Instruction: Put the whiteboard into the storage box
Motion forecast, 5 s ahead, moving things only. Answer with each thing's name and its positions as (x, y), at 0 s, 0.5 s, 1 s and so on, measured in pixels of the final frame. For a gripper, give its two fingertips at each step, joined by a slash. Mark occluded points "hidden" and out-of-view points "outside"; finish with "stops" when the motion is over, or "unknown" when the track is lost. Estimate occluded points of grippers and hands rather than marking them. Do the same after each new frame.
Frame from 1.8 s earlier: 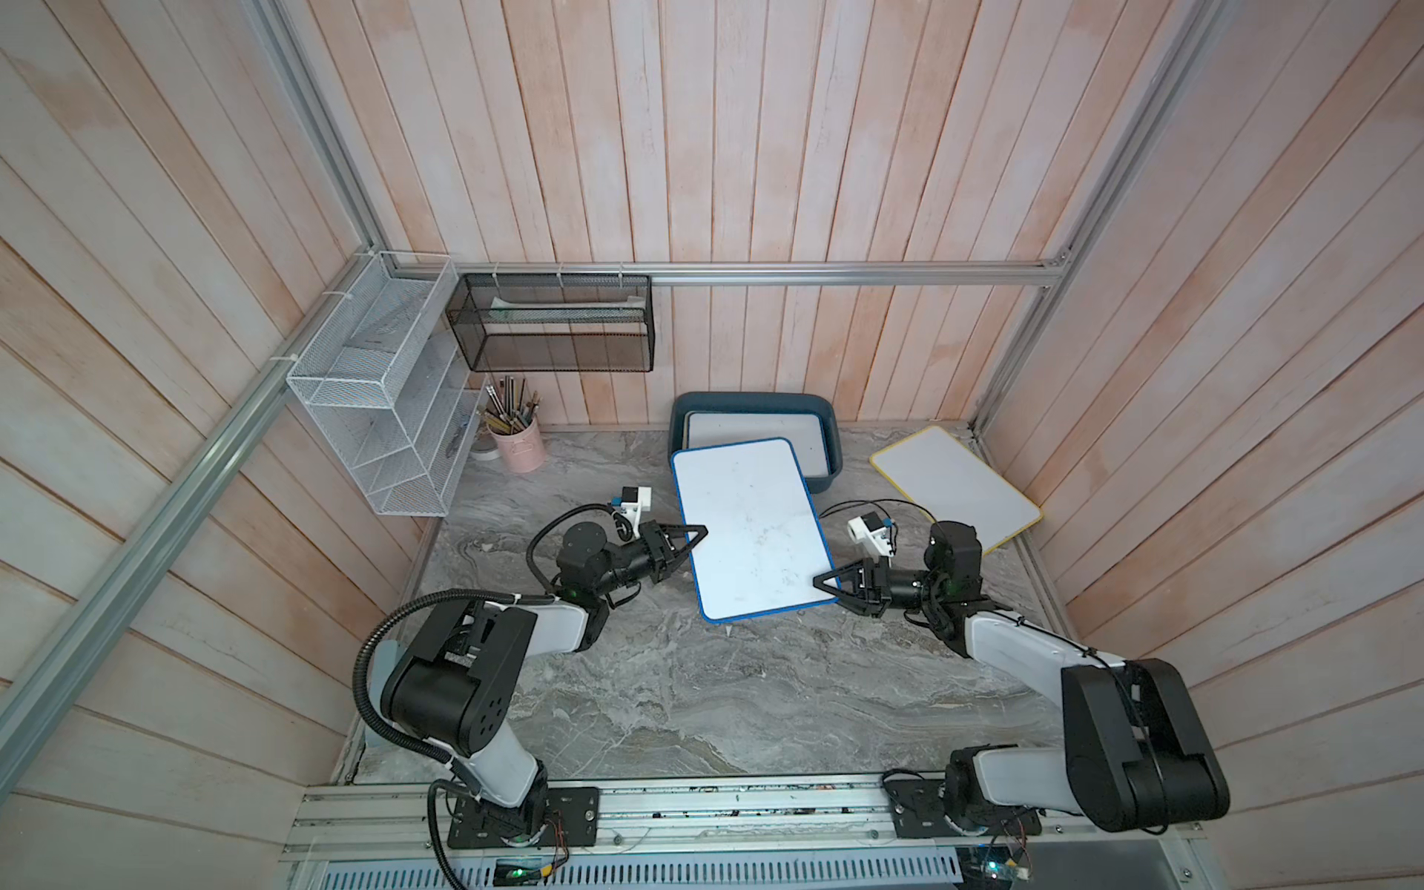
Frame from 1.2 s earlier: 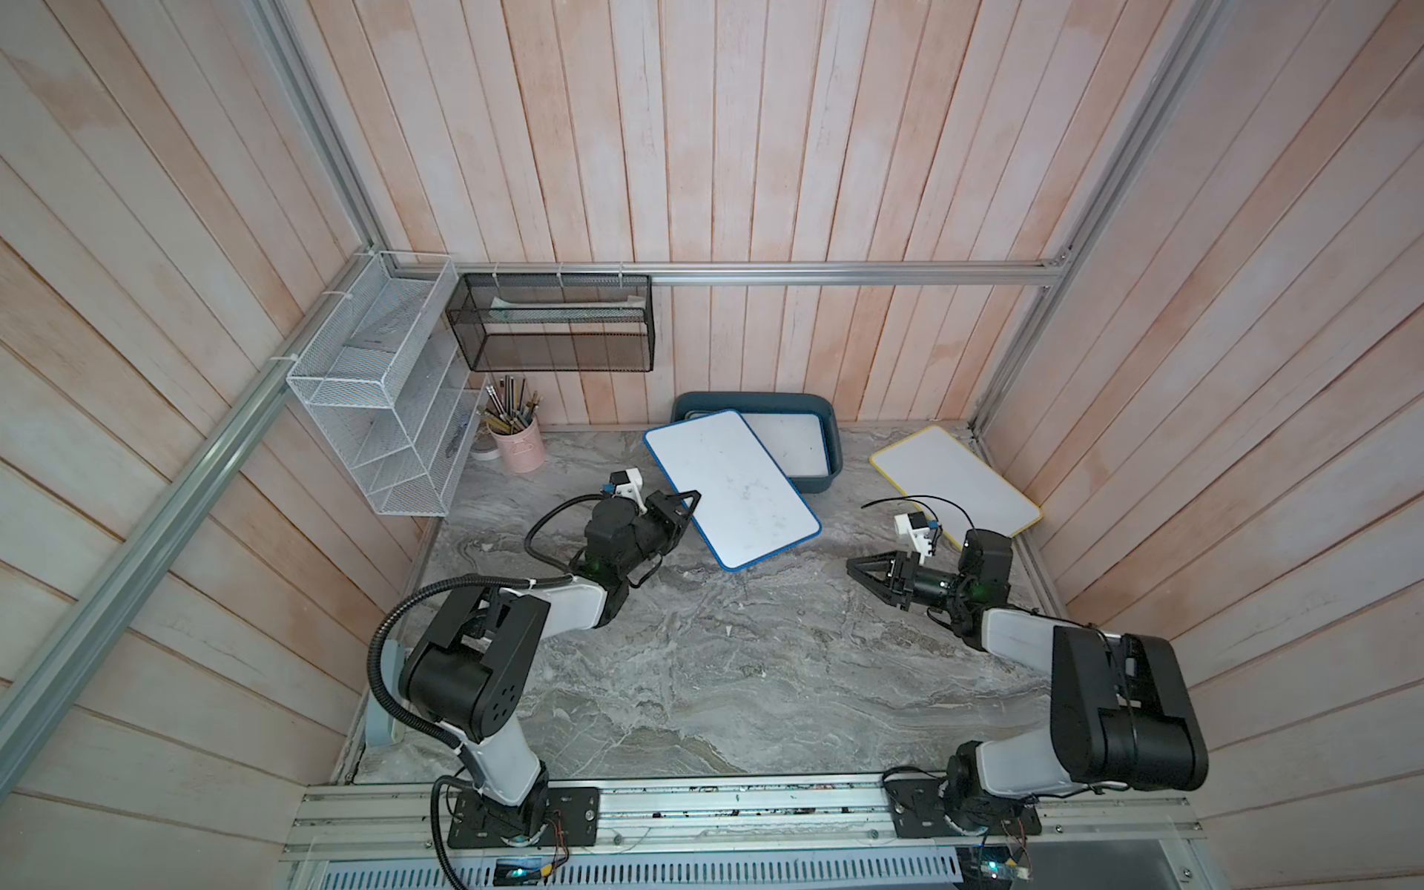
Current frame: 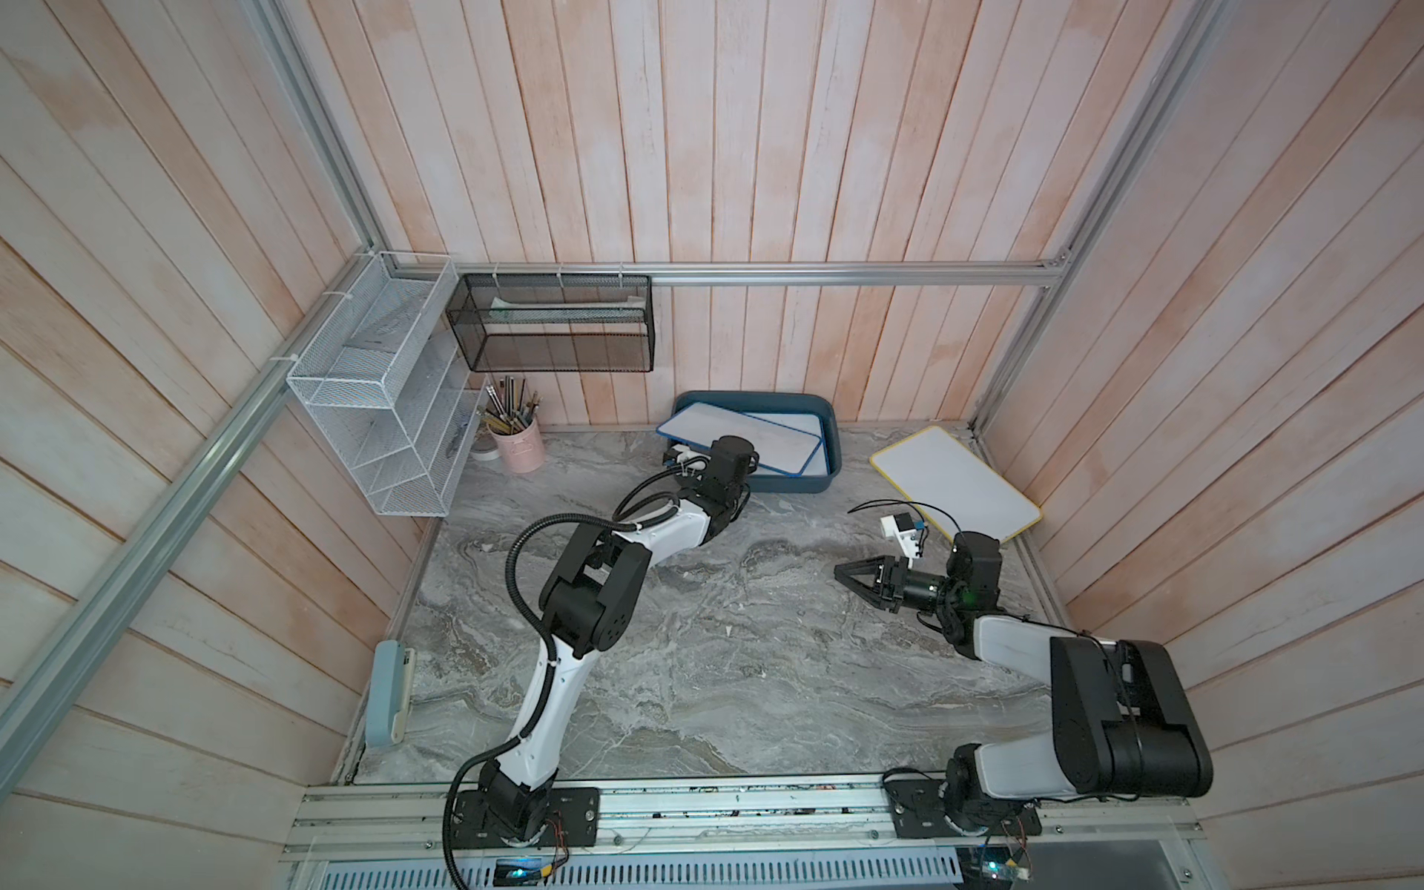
yellow-framed whiteboard: (955, 487) (955, 487) (955, 487) (955, 487) (955, 487) (954, 487) (953, 488) (953, 489) (936, 502) (910, 523) (829, 596)
robot's left gripper: (730, 445)/(730, 443) (737, 444)/(738, 442) (743, 443)/(749, 414) (727, 462)/(741, 423) (733, 428)/(749, 389) (717, 463)/(751, 433) (674, 512)/(724, 499) (653, 542)/(705, 534) (657, 552)/(708, 546) stops
robot's right gripper: (837, 569)/(837, 574) (836, 574)/(836, 580) (835, 577)/(836, 583) (836, 575)/(838, 581) (838, 568)/(841, 575) (885, 524)/(893, 531) (916, 491)/(929, 499) (942, 524)/(958, 532) (941, 542)/(957, 550) (856, 576)/(872, 581) (736, 649)/(751, 650)

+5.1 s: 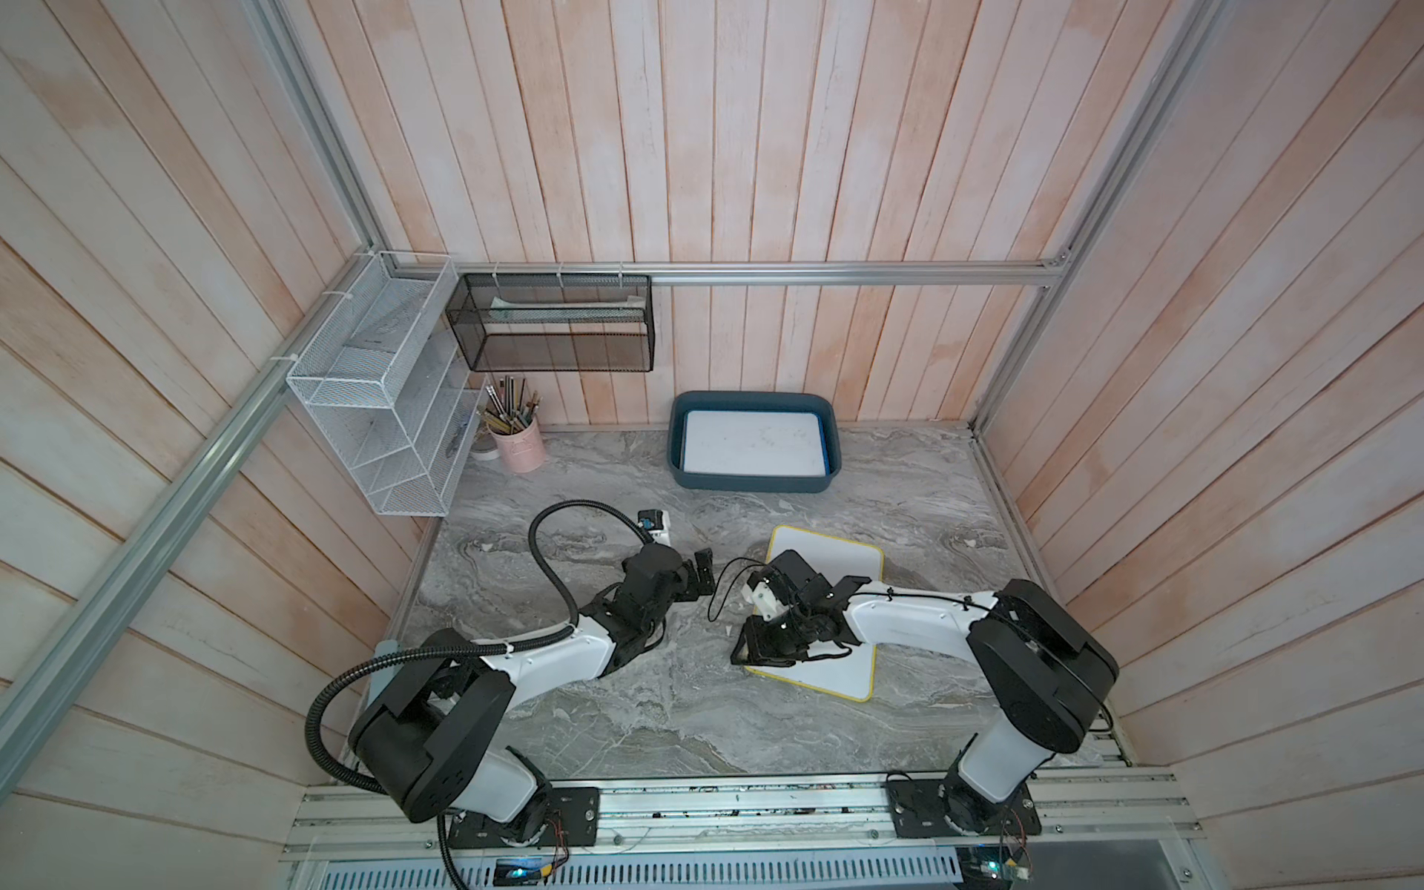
yellow-framed whiteboard: (814, 610) (814, 610) (813, 610) (805, 607) (787, 599) (776, 586) (771, 572) (768, 564) stops
robot's left gripper: (658, 555)/(709, 551) (691, 577)/(736, 582) (731, 596)/(768, 603) (740, 592)/(776, 598) (731, 582)/(768, 585) (722, 573)/(761, 576) stops
robot's right gripper: (733, 658)/(749, 659) (842, 620)/(855, 630) (864, 634)/(878, 646) (857, 609)/(869, 620) (837, 600)/(847, 610) (828, 584)/(836, 596) (824, 556)/(830, 568) (819, 532)/(822, 541) (818, 526)/(817, 535) (824, 526)/(821, 536) (804, 539)/(800, 550)

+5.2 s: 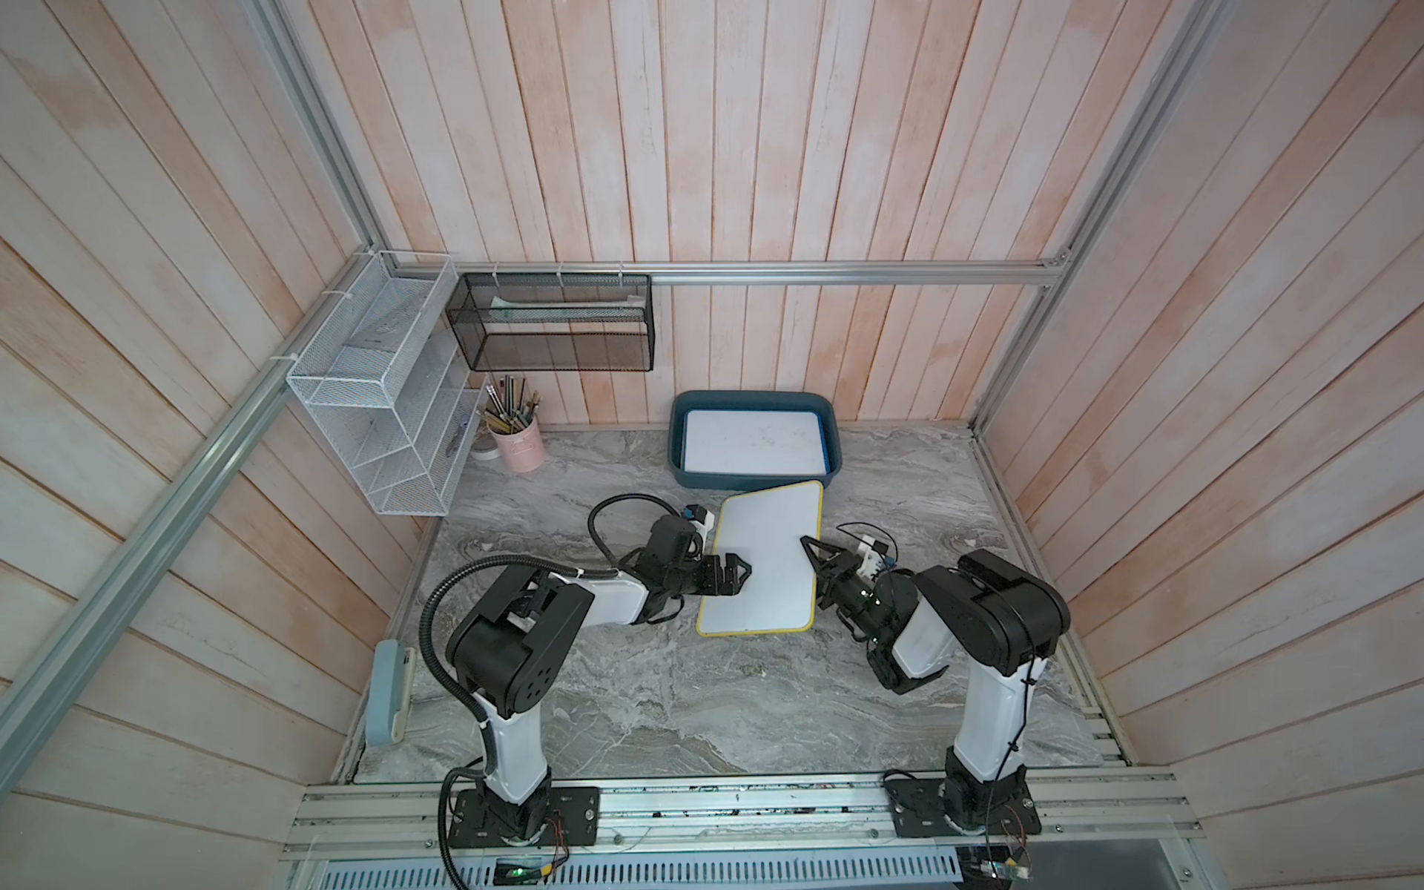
yellow-framed whiteboard: (763, 558) (769, 564) (779, 576) (788, 577) (793, 575) (791, 577) (796, 570) (799, 542) (799, 514) (799, 485) (796, 469)
robot's left gripper: (711, 571)/(752, 572) (715, 576)/(755, 577) (720, 581)/(758, 582) (727, 587)/(764, 588) (725, 588)/(762, 590) (722, 590)/(759, 592) (686, 589)/(728, 587) (656, 580)/(696, 572) (641, 568)/(680, 560) (630, 580)/(671, 571) (625, 586)/(666, 577)
robot's right gripper: (802, 540)/(799, 551) (797, 549)/(795, 560) (803, 556)/(805, 572) (812, 556)/(820, 573) (820, 561)/(829, 575) (824, 570)/(825, 571) (829, 570)/(830, 571) (838, 537)/(839, 537) (852, 496)/(852, 497) (835, 481)/(835, 482) (817, 474)/(817, 475)

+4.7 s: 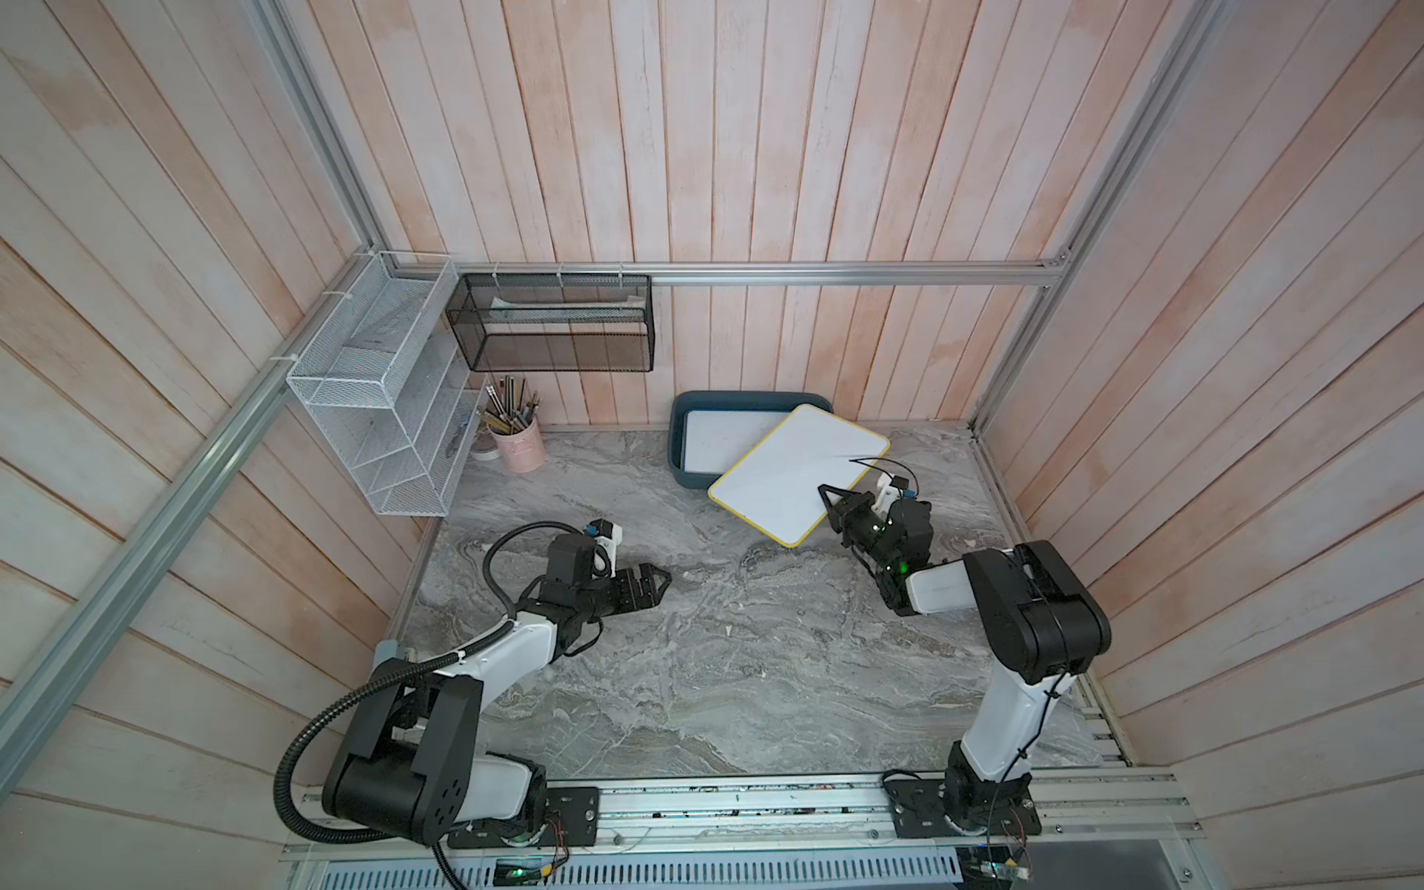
yellow-framed whiteboard: (799, 474) (794, 465) (789, 456) (784, 448) (773, 447) (763, 450) (761, 452) (760, 448) (755, 435) stops
robot's left gripper: (628, 585)/(669, 577) (626, 586)/(667, 578) (631, 576)/(671, 570) (633, 579)/(672, 572) (626, 585)/(665, 578) (618, 585)/(658, 577) (618, 585)/(658, 577) (617, 583)/(657, 574) (607, 587)/(648, 577) stops
robot's right gripper: (822, 486)/(822, 487) (818, 472)/(817, 473) (802, 475)/(801, 476) (788, 471)/(788, 472) (772, 469)/(772, 470) (754, 470)/(754, 471) (749, 445)/(747, 462) (748, 444)/(747, 466) (730, 422)/(732, 447) (720, 421)/(725, 447) (734, 445)/(747, 466)

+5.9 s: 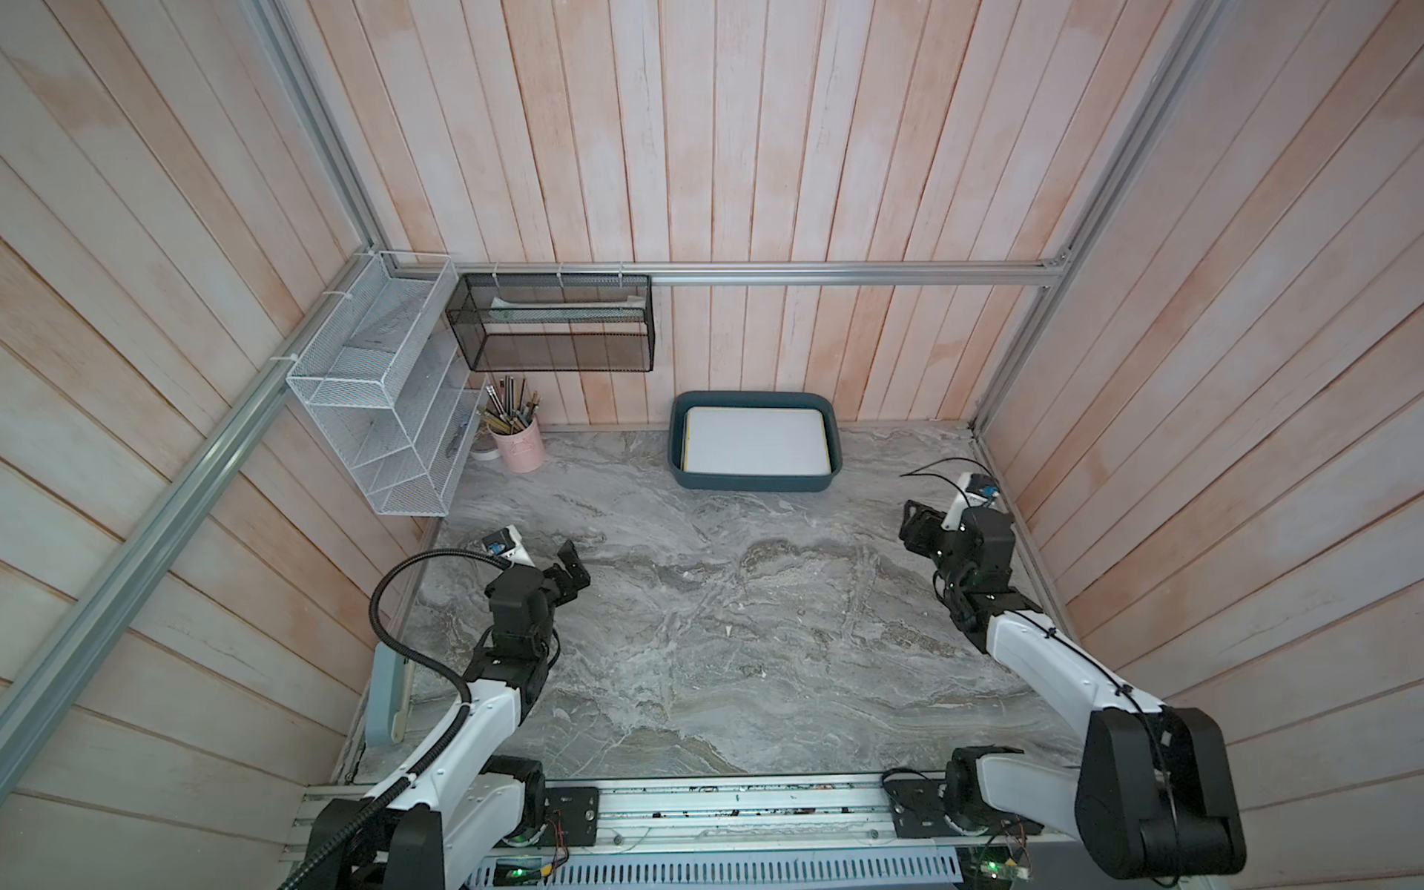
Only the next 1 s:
robot's right gripper: (912, 503)/(941, 515) (956, 540)/(990, 556) (941, 548)/(977, 558)

